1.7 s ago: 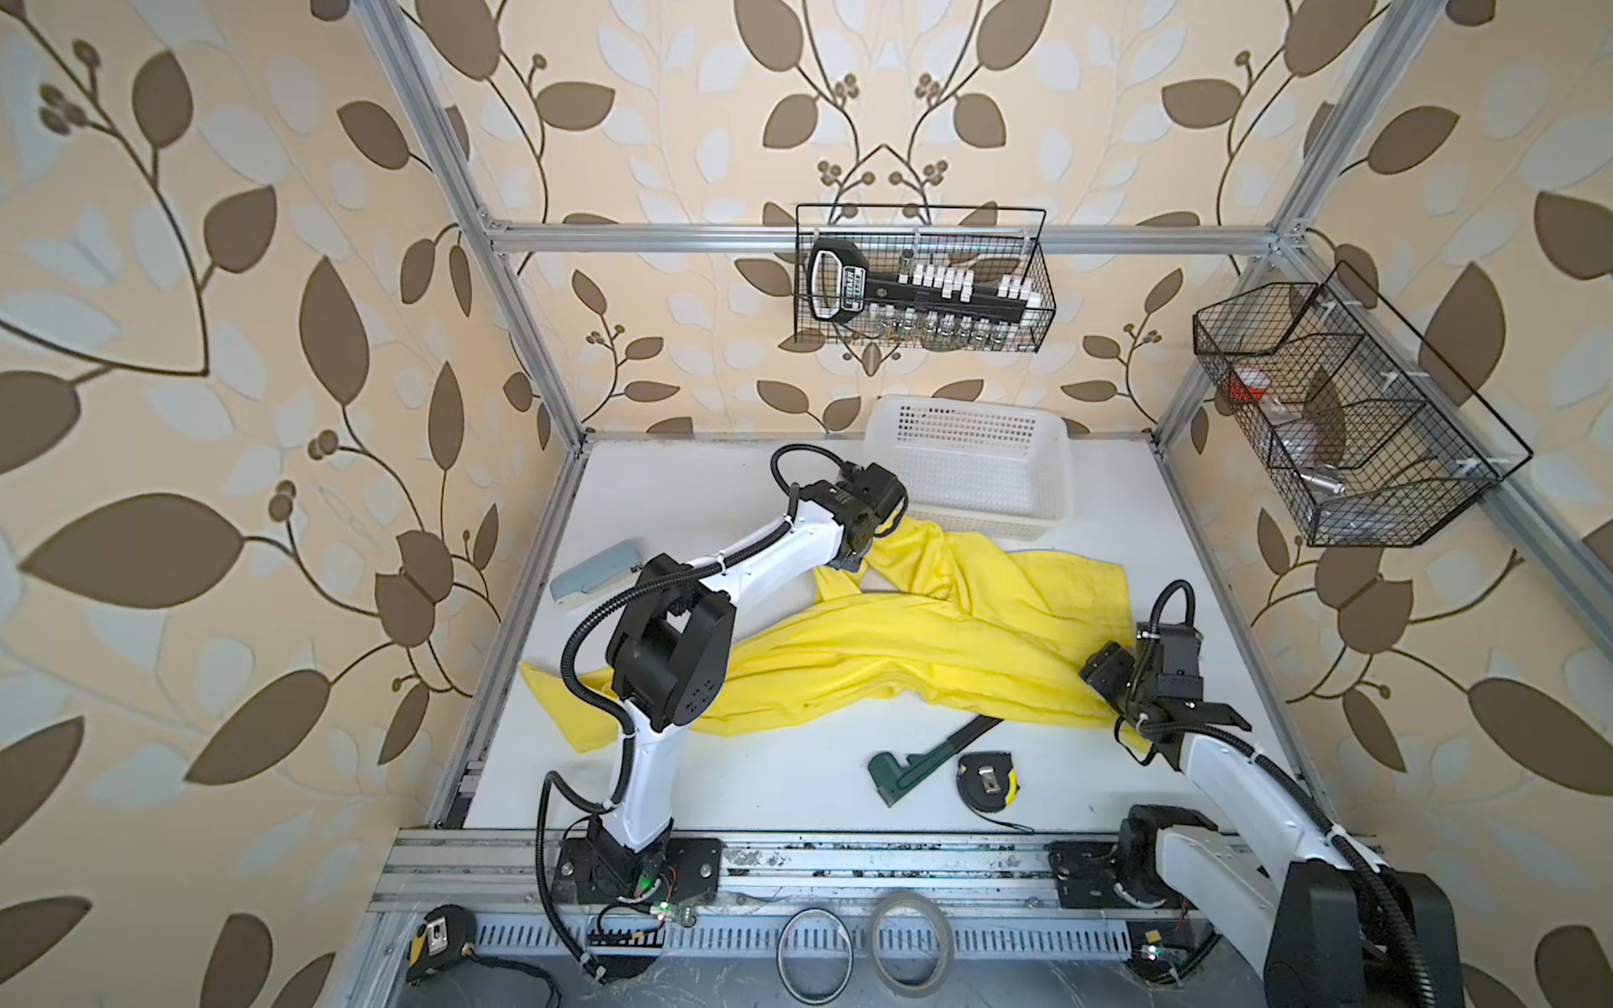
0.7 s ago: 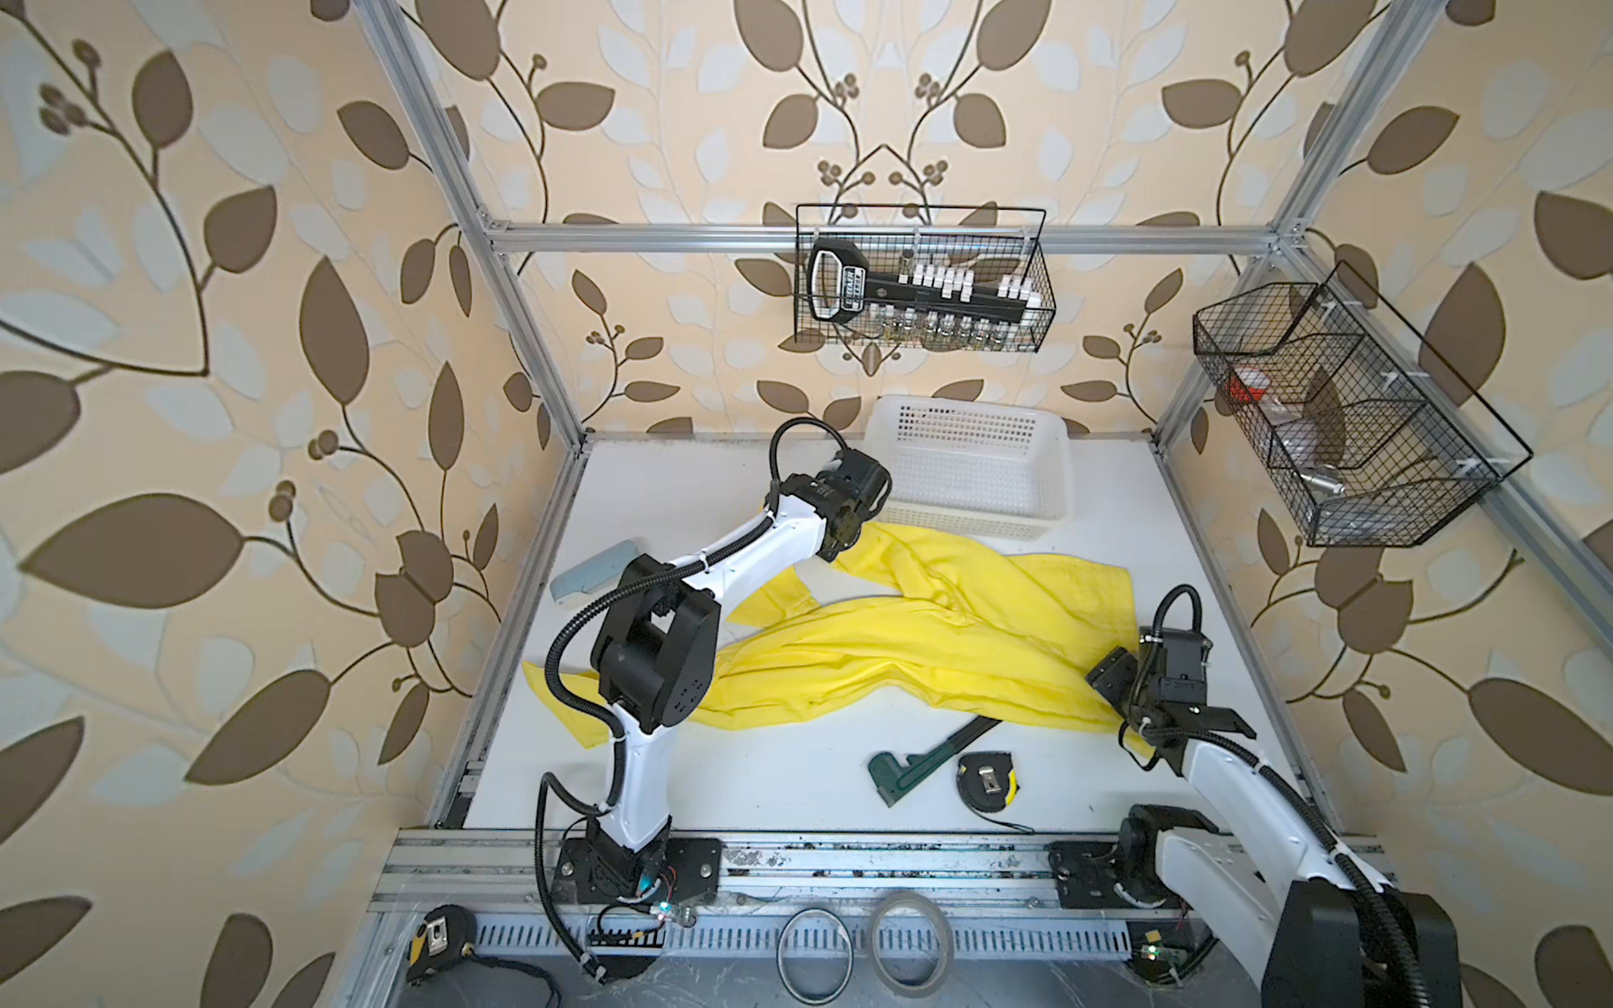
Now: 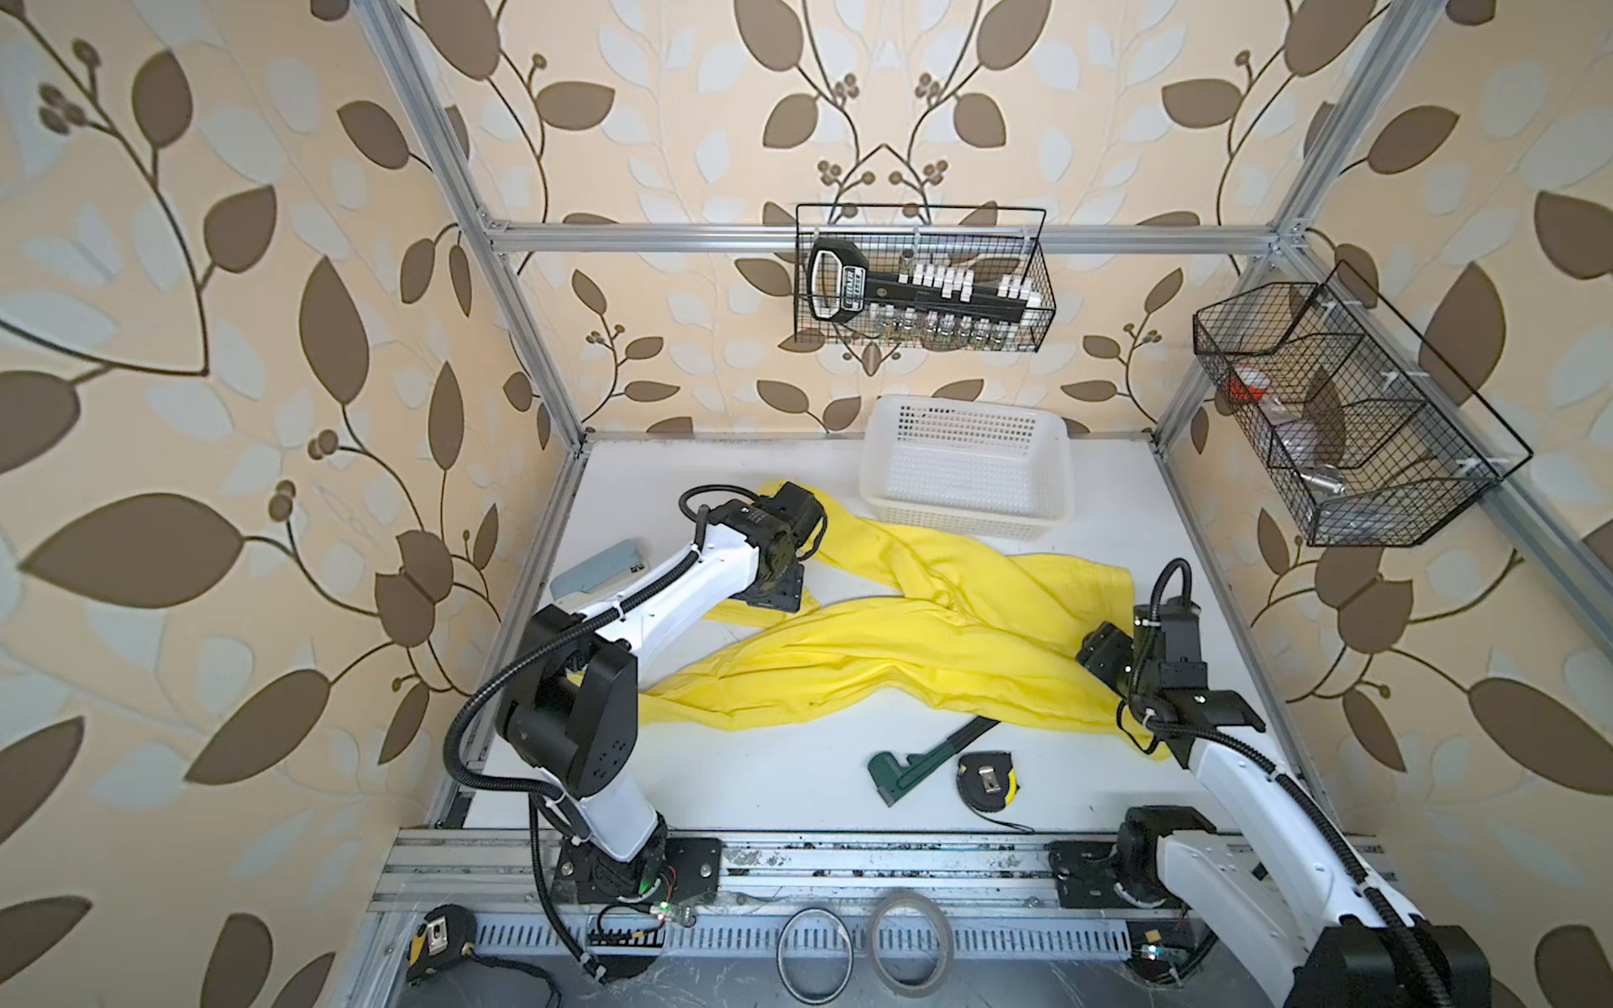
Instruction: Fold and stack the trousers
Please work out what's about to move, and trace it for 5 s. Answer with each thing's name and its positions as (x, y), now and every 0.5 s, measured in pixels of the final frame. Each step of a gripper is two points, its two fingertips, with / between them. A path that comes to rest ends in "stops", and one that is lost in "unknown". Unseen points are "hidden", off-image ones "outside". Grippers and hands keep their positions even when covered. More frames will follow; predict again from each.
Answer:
robot's left gripper: (725, 587)/(778, 596) (706, 611)/(752, 607) (723, 607)/(728, 606) (676, 600)/(677, 600) (583, 570)/(583, 570) (569, 563)/(608, 562) (707, 578)/(753, 573) (804, 594)/(844, 596) (812, 608)/(840, 610) (798, 641)/(823, 645) (807, 603)/(847, 610)
robot's right gripper: (1088, 639)/(1128, 671) (1057, 619)/(1101, 644) (1058, 625)/(1103, 649) (1070, 634)/(1117, 658) (1094, 649)/(1140, 679) (1101, 596)/(1150, 620) (1085, 594)/(1133, 607) (1079, 594)/(1121, 606) (1088, 576)/(1125, 586) (1109, 576)/(1147, 586) (1113, 544)/(1154, 556)

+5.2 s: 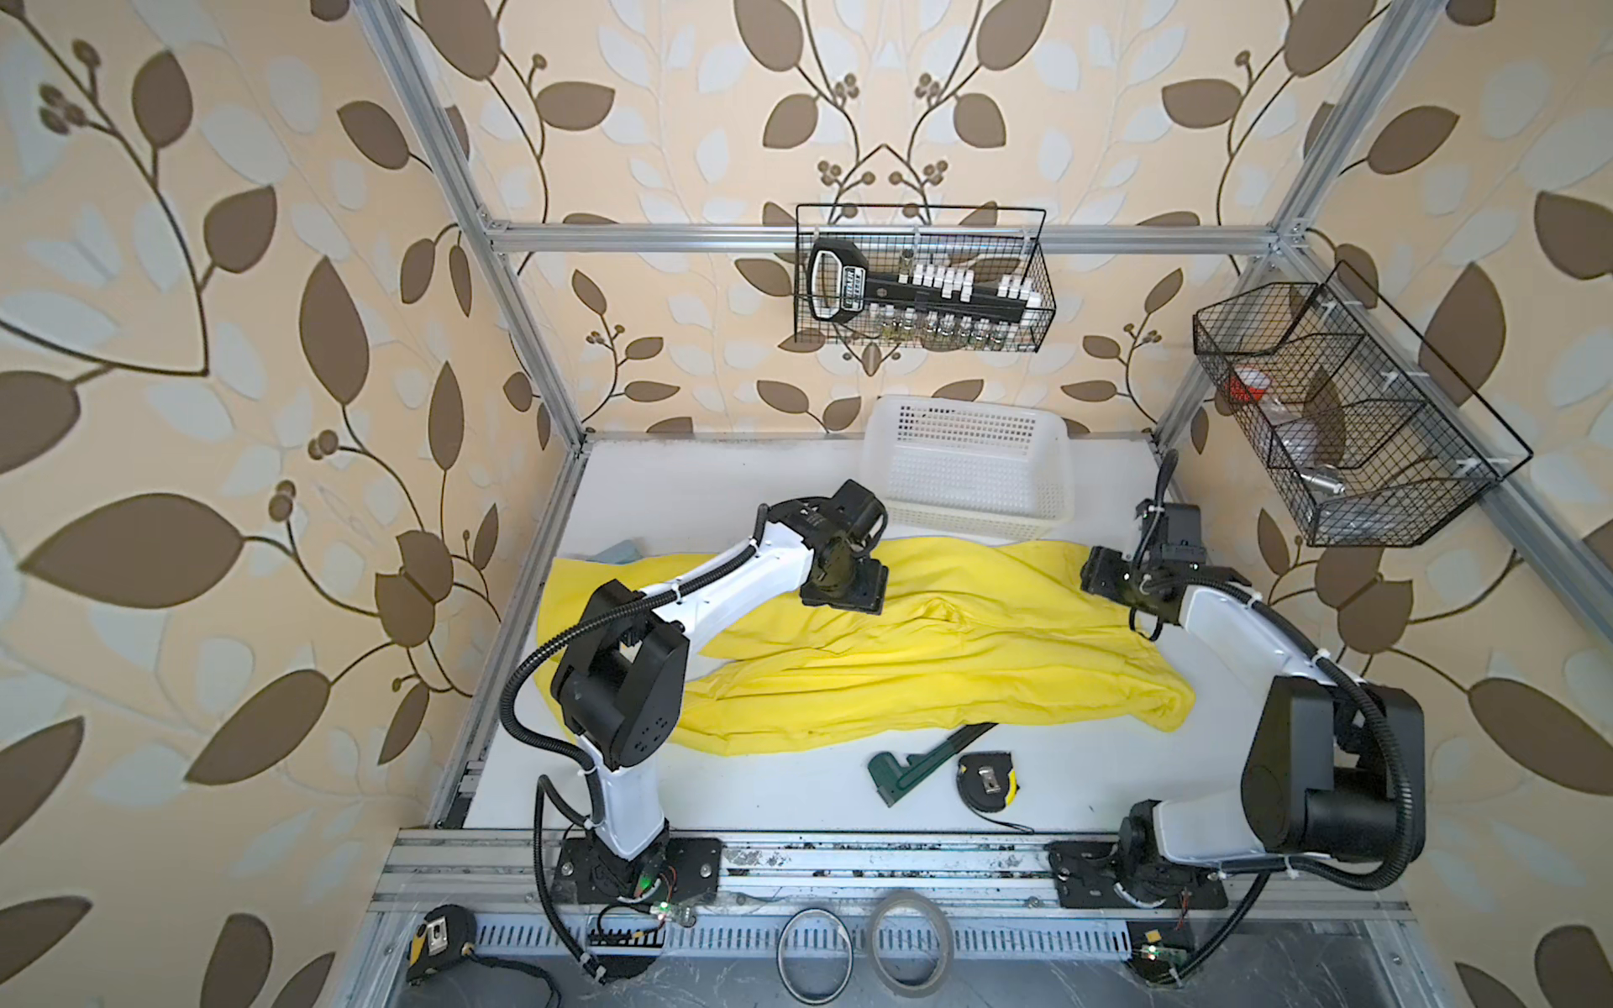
yellow trousers: (870, 643) (870, 643) (882, 638) (880, 638) (880, 638) (880, 636) (880, 625) (867, 621) (873, 641) (897, 665) (911, 690)
robot's left gripper: (839, 599)/(881, 604) (871, 634)/(913, 641) (786, 638)/(841, 645) (631, 733)/(695, 696) (662, 723)/(684, 706) (664, 713)/(665, 713) (635, 676)/(636, 676) (592, 618)/(593, 618) (584, 671)/(585, 670) (588, 726)/(588, 726) (567, 751)/(576, 735)
robot's right gripper: (1085, 570)/(1125, 584) (1090, 625)/(1127, 646) (1103, 577)/(1147, 599) (1106, 636)/(1153, 674) (1115, 692)/(1154, 736) (1127, 667)/(1159, 703) (1142, 681)/(1143, 682) (1194, 631)/(1195, 632) (1192, 681)/(1193, 682) (1191, 738)/(1193, 740) (1243, 716)/(1259, 743)

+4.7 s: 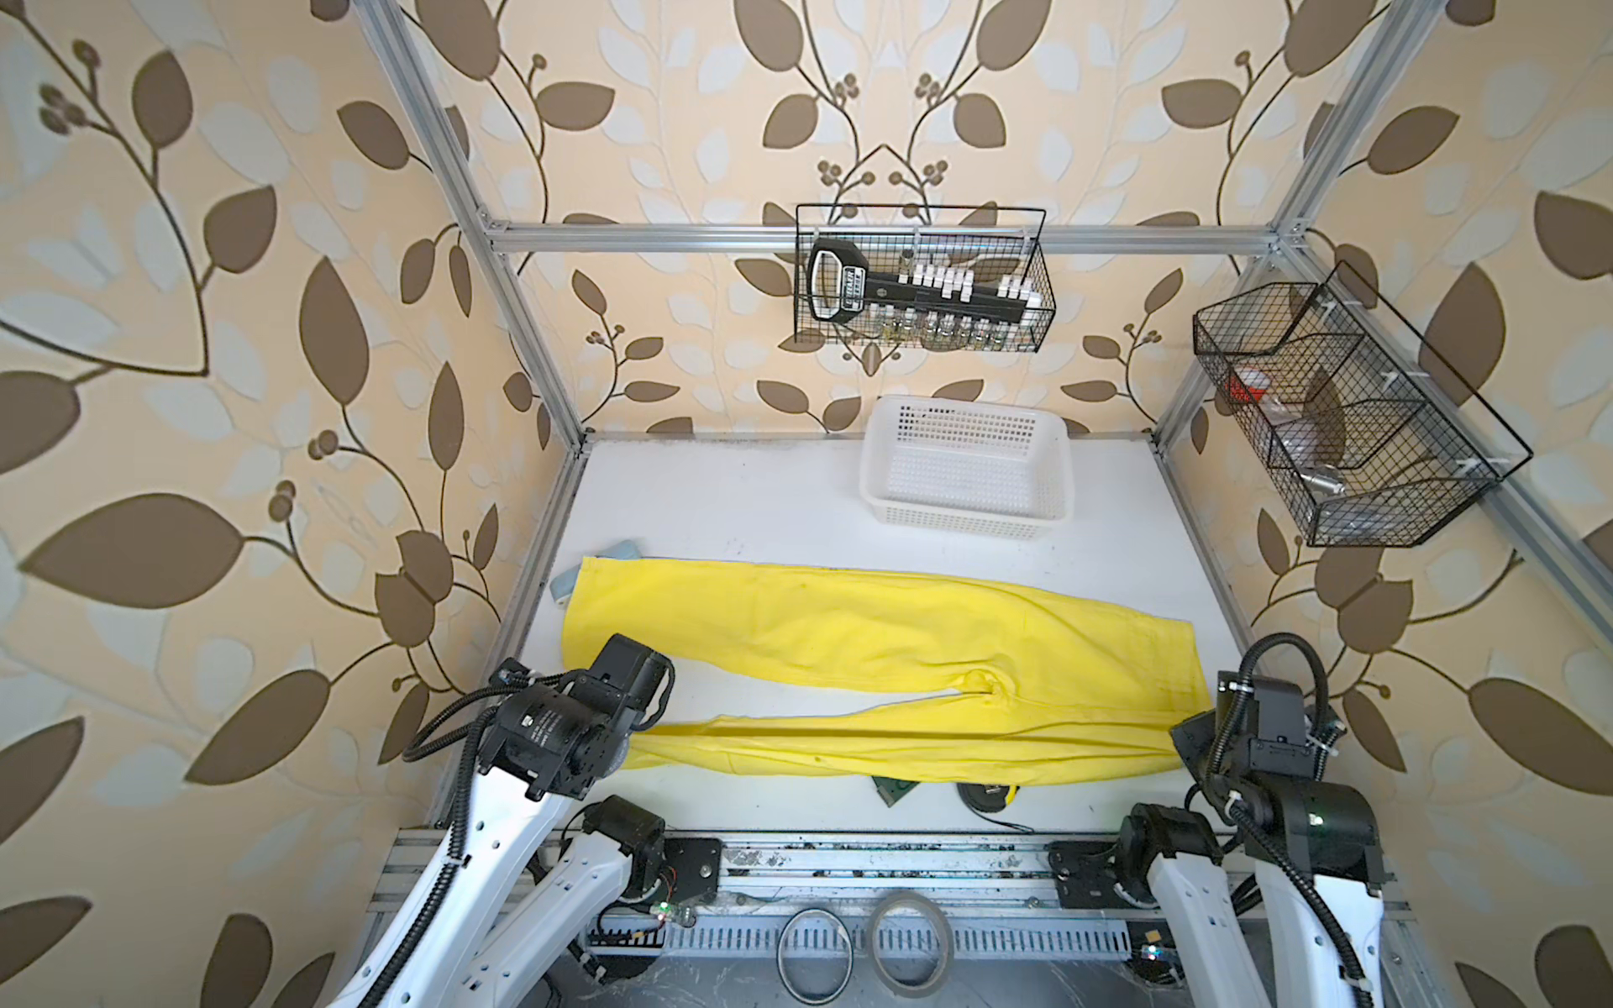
yellow trousers: (905, 675) (916, 701) stops
robot's left gripper: (587, 729)/(587, 728) (551, 767)/(573, 727) (624, 667)/(669, 627) (695, 623)/(739, 597) (669, 608)/(720, 582) (596, 632)/(644, 596) (603, 675)/(626, 653) (615, 678)/(638, 652) (622, 659)/(623, 658) (586, 658)/(605, 641) (611, 655)/(649, 624)
robot's right gripper: (1196, 736)/(1209, 757) (1237, 684)/(1258, 717) (1114, 634)/(1143, 661) (1103, 607)/(1128, 632) (1108, 579)/(1131, 605) (1136, 581)/(1154, 612) (1137, 585)/(1159, 617) (1096, 591)/(1122, 620) (1104, 607)/(1132, 636) (1110, 629)/(1140, 658) (1087, 599)/(1115, 624)

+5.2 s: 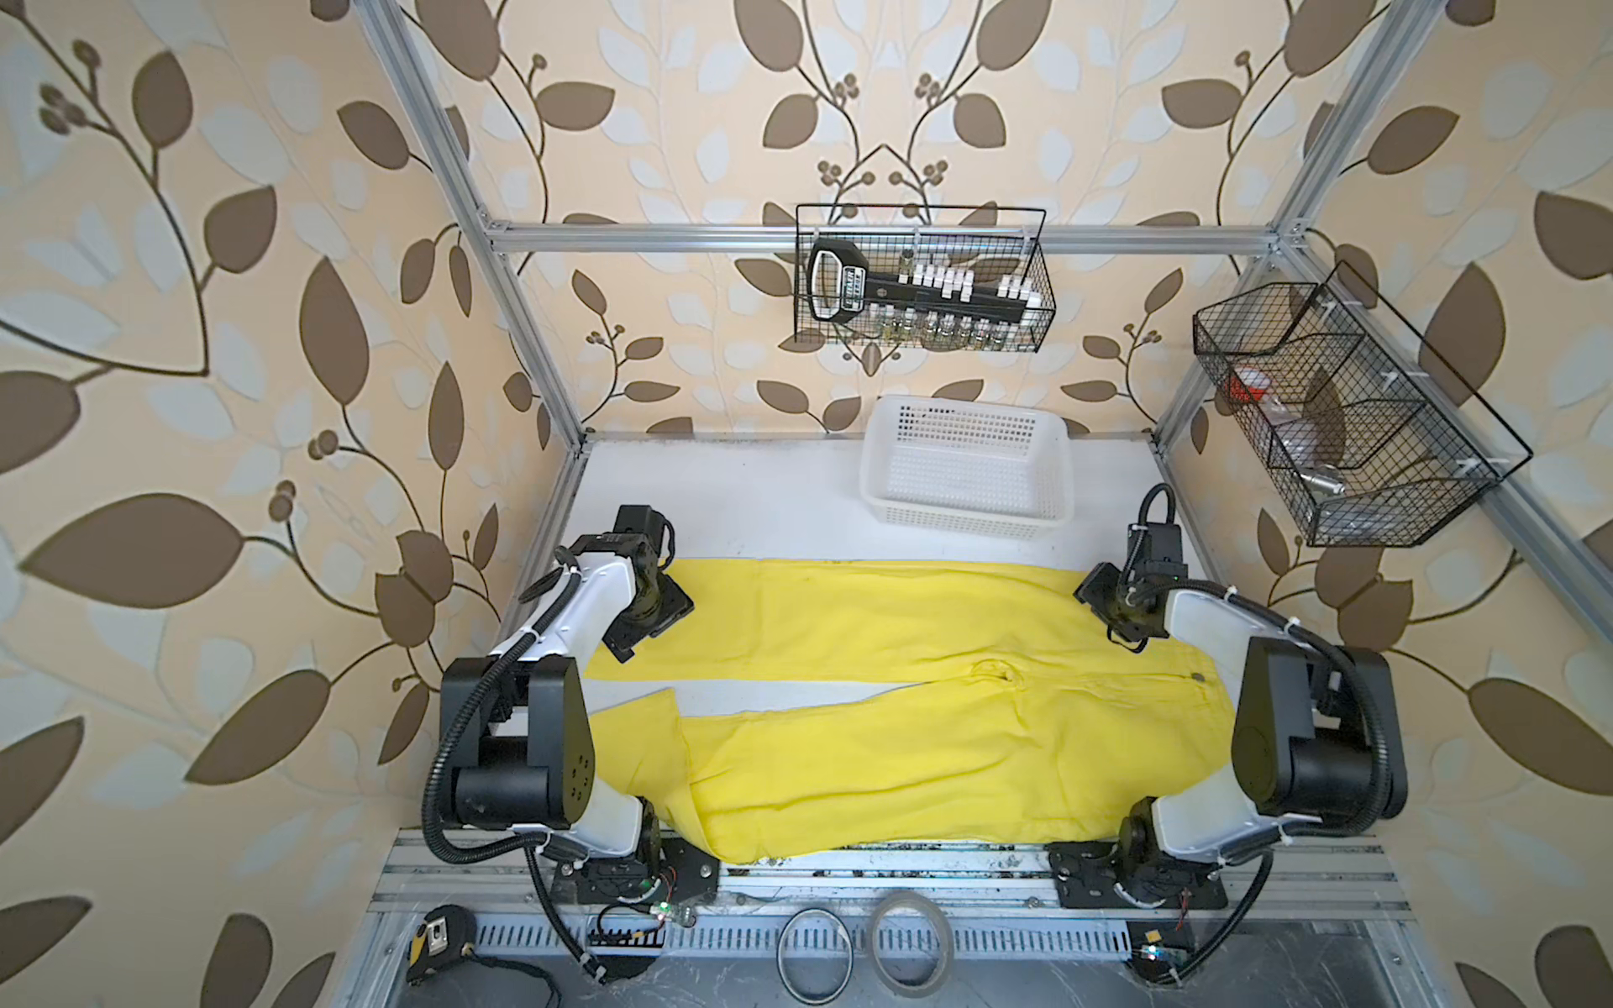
yellow trousers: (917, 706) (917, 706) (917, 706) (917, 706) (917, 706) (917, 706) (921, 695) (922, 685) (920, 683) (920, 683) (918, 666)
robot's left gripper: (630, 649)/(671, 618) (650, 627)/(692, 597) (612, 683)/(660, 646) (650, 720)/(690, 696) (665, 718)/(674, 713) (631, 685)/(631, 685) (578, 716)/(578, 716) (590, 756)/(590, 755) (588, 757)/(588, 756) (586, 733)/(586, 733) (577, 714)/(577, 714)
robot's right gripper: (1081, 589)/(1108, 613) (1089, 574)/(1115, 598) (1093, 561)/(1121, 586) (1081, 598)/(1114, 625) (1081, 647)/(1115, 676) (1083, 672)/(1118, 702) (1092, 662)/(1127, 691) (1105, 640)/(1137, 672) (1172, 657)/(1206, 700) (1210, 727)/(1240, 779) (1215, 737)/(1215, 738)

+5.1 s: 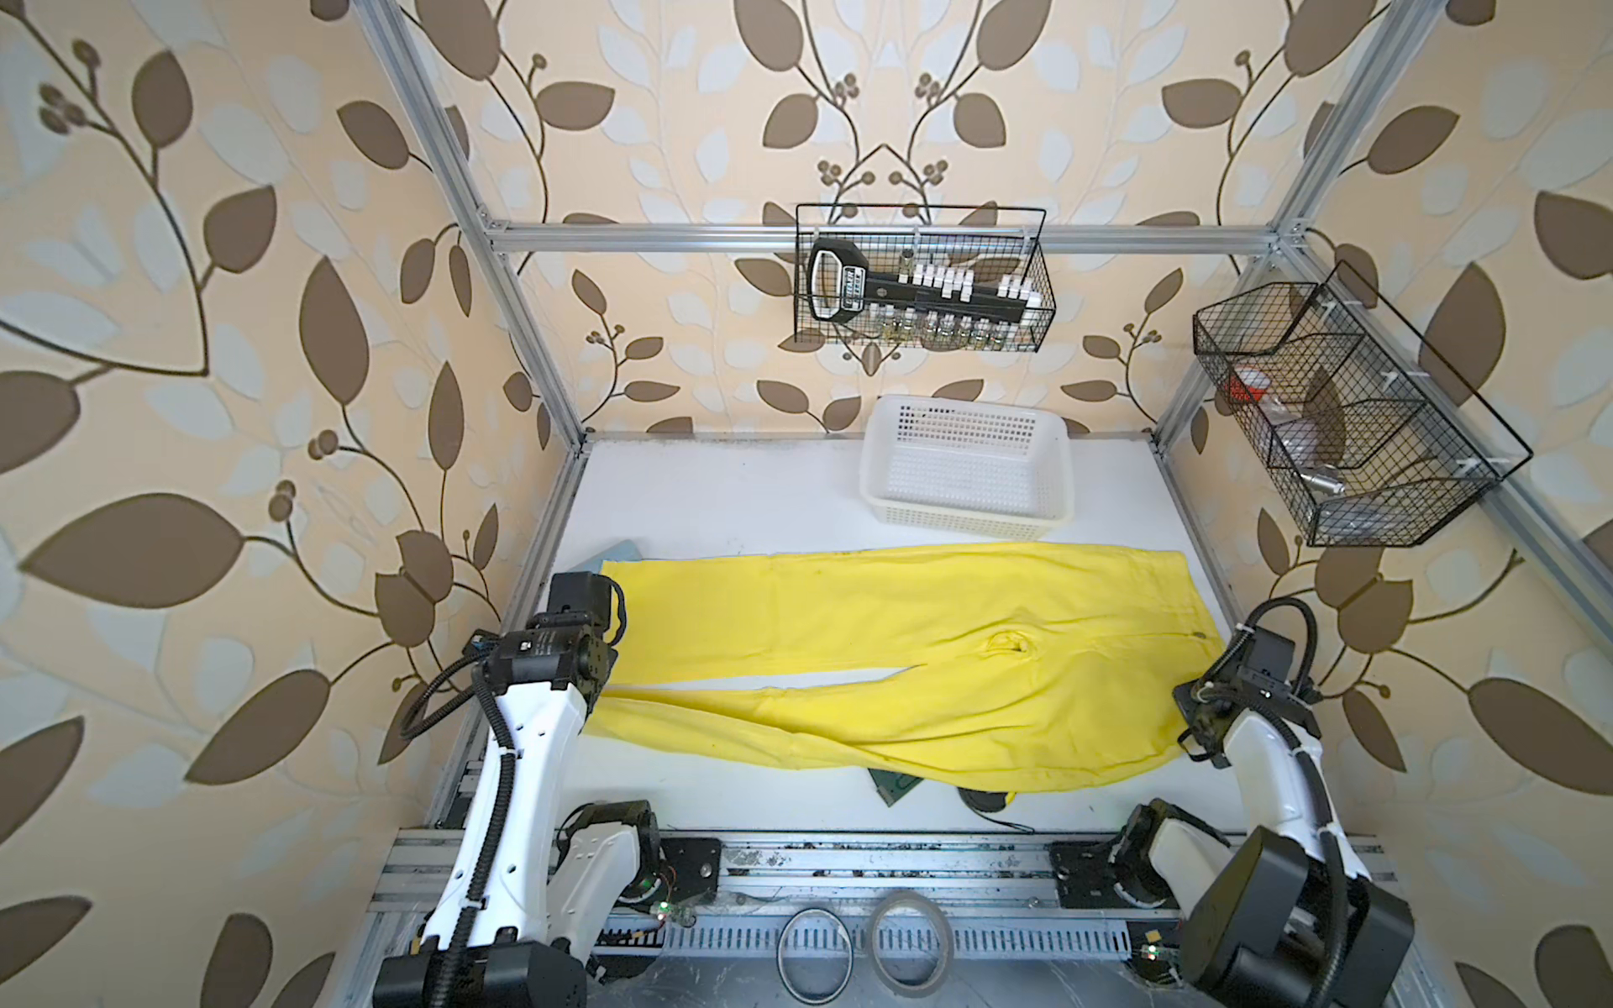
yellow trousers: (917, 660) (895, 622) (872, 612) (885, 605) (882, 607) (882, 610) (883, 607) (890, 607) stops
robot's left gripper: (563, 695)/(564, 694) (523, 633)/(523, 633) (542, 572)/(542, 572) (557, 567)/(557, 567) (552, 607)/(552, 606) (558, 643)/(559, 643) (574, 604)/(574, 604) (586, 588)/(587, 588) (591, 576)/(605, 568) (587, 572)/(630, 550) (705, 635)/(752, 618)
robot's right gripper: (1205, 722)/(1206, 723) (1220, 640)/(1221, 641) (1212, 581)/(1213, 582) (1207, 521)/(1207, 522) (1215, 513)/(1216, 514) (1217, 521)/(1218, 522) (1192, 516)/(1193, 517) (1172, 526)/(1173, 527) (1153, 520)/(1164, 529) (1131, 504)/(1155, 522) (1057, 578)/(1082, 593)

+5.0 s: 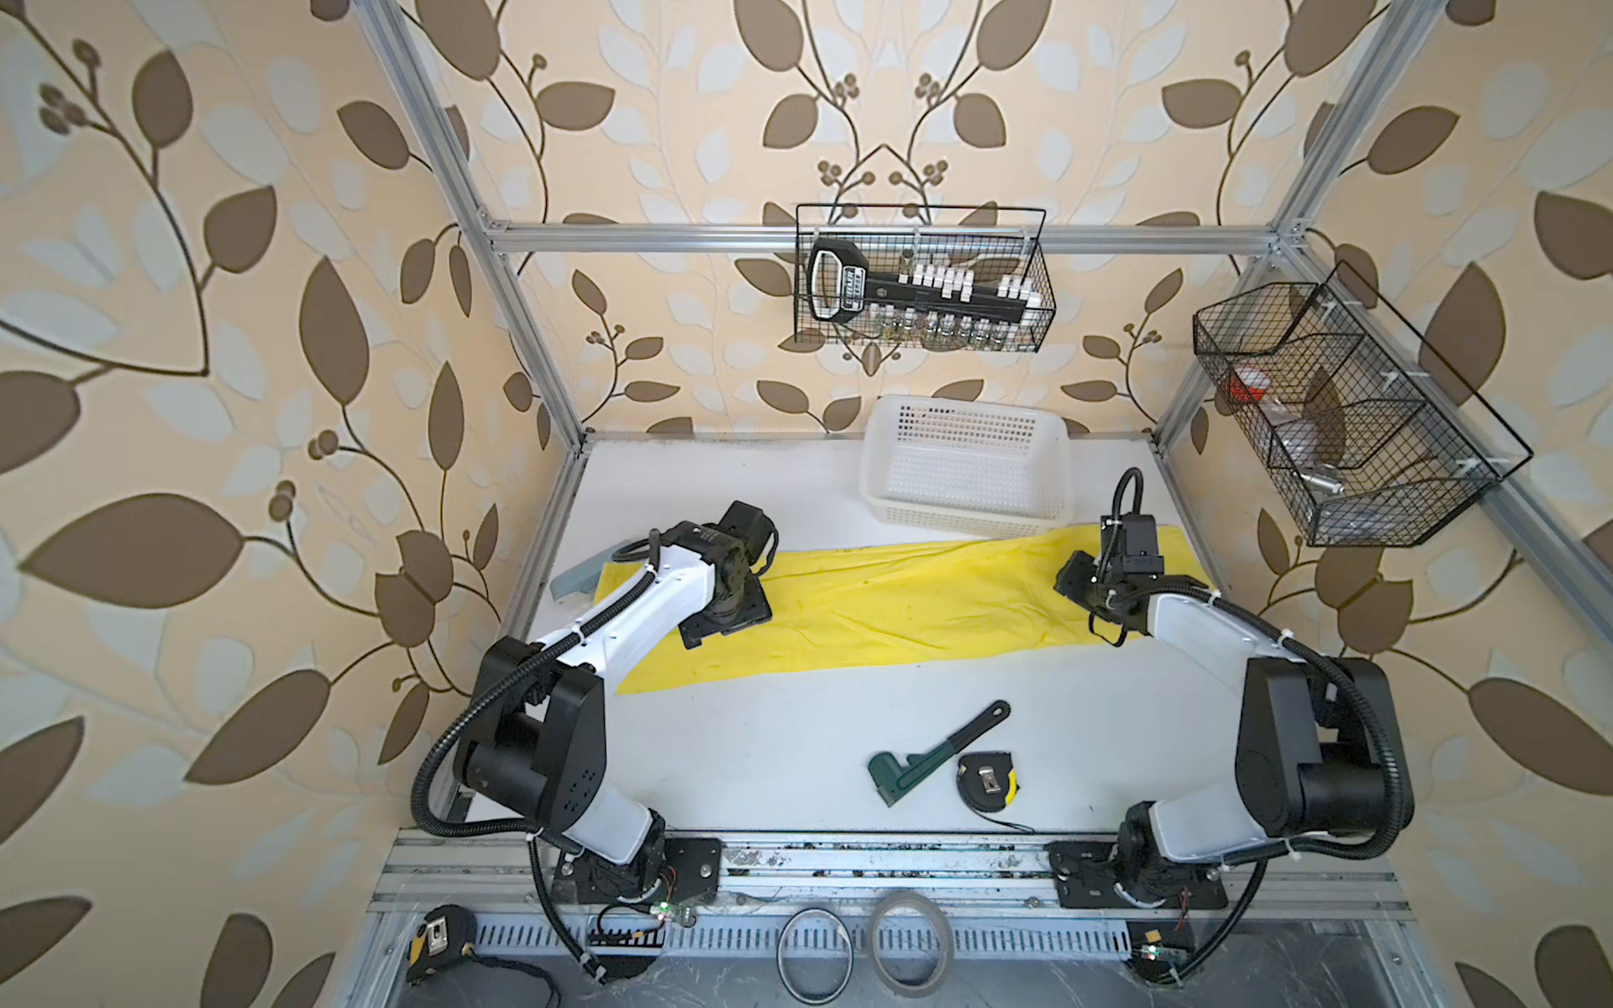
yellow trousers: (897, 605) (906, 613) (920, 626) stops
robot's left gripper: (700, 633)/(747, 616) (727, 646)/(770, 633) (719, 669)/(762, 656) (695, 649)/(738, 625) (681, 639)/(723, 609) (661, 664)/(701, 627) (650, 653)/(686, 613) (658, 659)/(688, 621) (685, 633)/(704, 611) (668, 594)/(690, 574) (643, 560)/(677, 542)
robot's right gripper: (1060, 573)/(1085, 589) (1047, 606)/(1070, 621) (1070, 652)/(1096, 671) (921, 630)/(957, 624) (834, 641)/(867, 630) (811, 623)/(842, 615) (807, 590)/(837, 584) (801, 563)/(829, 560) stops

